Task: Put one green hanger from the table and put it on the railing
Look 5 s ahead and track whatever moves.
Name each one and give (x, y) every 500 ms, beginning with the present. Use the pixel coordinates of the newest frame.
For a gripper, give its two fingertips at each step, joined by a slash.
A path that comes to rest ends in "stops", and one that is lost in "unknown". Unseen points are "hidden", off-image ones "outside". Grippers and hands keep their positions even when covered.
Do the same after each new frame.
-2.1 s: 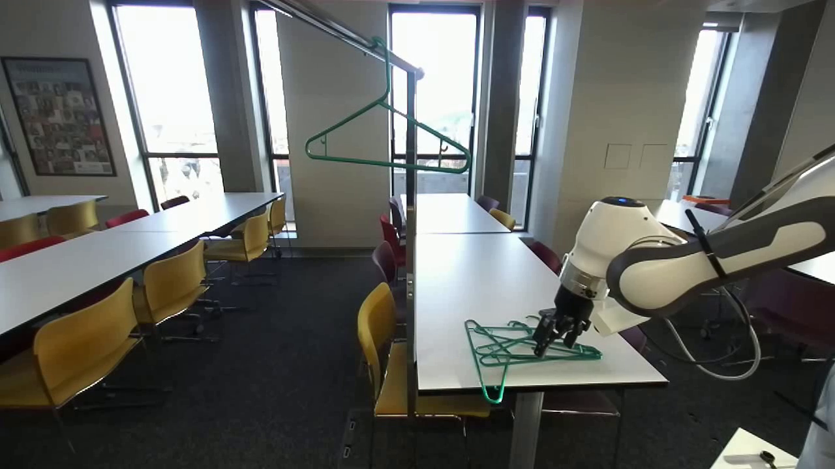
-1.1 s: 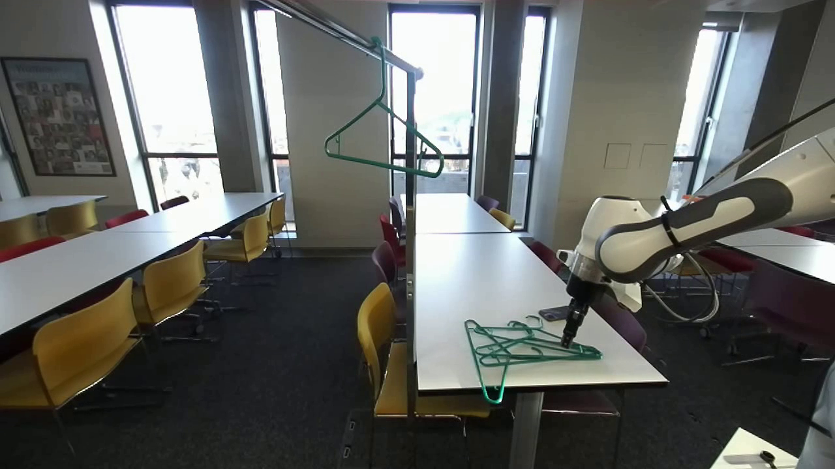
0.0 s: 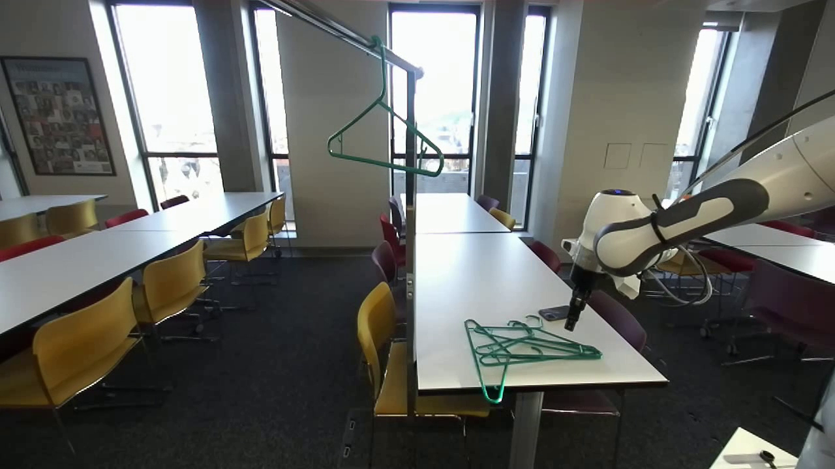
gripper: (575, 312)/(569, 329) (573, 302)/(563, 317) (564, 311)/(555, 326) (560, 314)/(550, 330) (560, 316)/(550, 332) (557, 320)/(551, 337) (541, 325)/(539, 341) (536, 332)/(535, 348) (535, 335)/(534, 351) (534, 340)/(534, 348) (533, 343)/(533, 344)

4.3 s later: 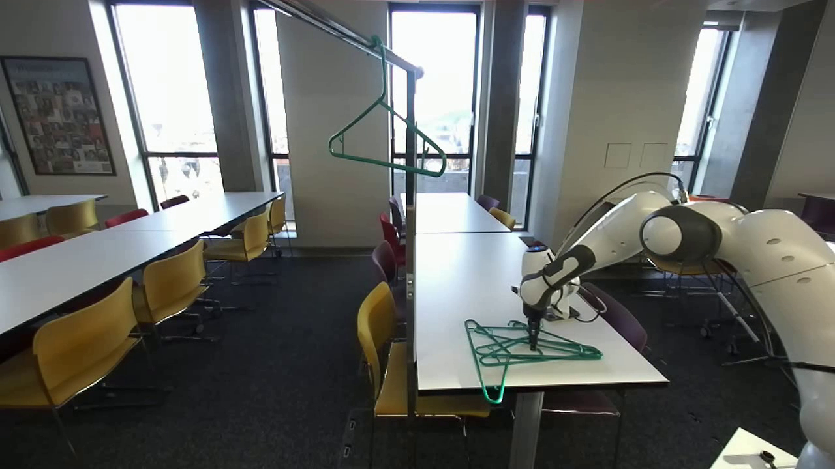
green plastic hanger: (535, 340) (536, 336) (537, 332) (538, 309) (543, 283) (547, 259) (547, 234) (547, 212) (545, 199) stops
gripper: (535, 338)/(534, 350) (534, 343)/(533, 345) (534, 341)/(534, 342) (533, 315)/(532, 317) (540, 292)/(540, 294) (542, 270)/(542, 272) (535, 252)/(534, 255) (533, 232)/(532, 235) (538, 215)/(537, 218) (531, 221)/(530, 224) (531, 224)/(530, 227)

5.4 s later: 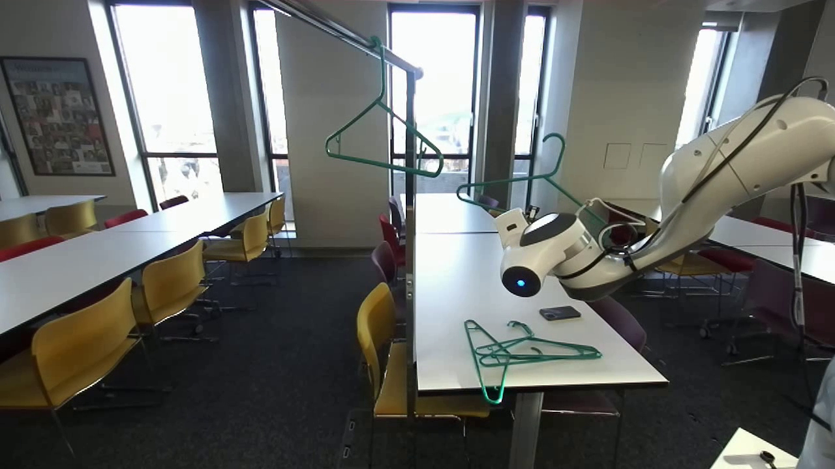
green plastic hanger: (535, 193) (505, 148) (491, 135) (477, 122) (457, 101) (440, 100) (425, 109) (416, 122) (413, 129) stops
gripper: (526, 215)/(525, 218) (495, 173)/(494, 176) (481, 163)/(480, 167) (470, 148)/(469, 151) (451, 132)/(451, 135) (441, 111)/(443, 114) (430, 136)/(432, 139) (430, 144)/(432, 151) (436, 138)/(432, 164) (441, 125)/(424, 155) (446, 143)/(417, 168)

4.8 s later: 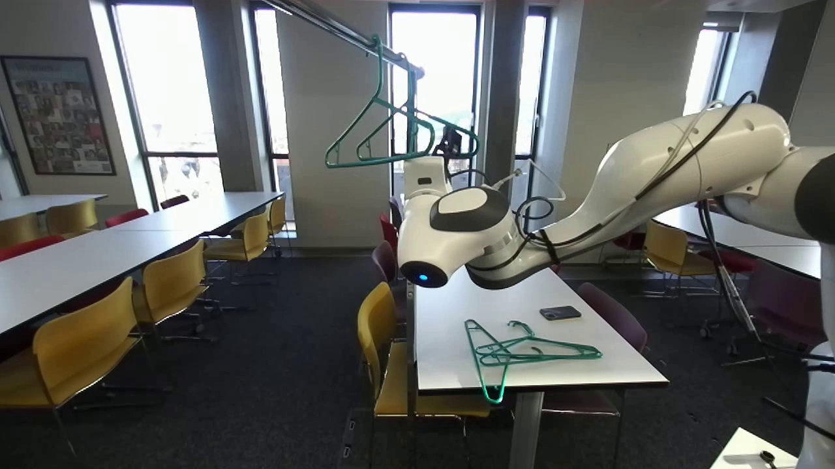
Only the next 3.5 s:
green plastic hanger: (414, 132) (411, 132) (407, 133) (395, 135) stops
gripper: (446, 129)/(421, 156) (441, 177)/(410, 202) (446, 249)/(419, 273) (448, 288)/(425, 308) (481, 338)/(459, 357) (493, 342)/(472, 363) (517, 317)/(502, 342) (511, 321)/(504, 348)

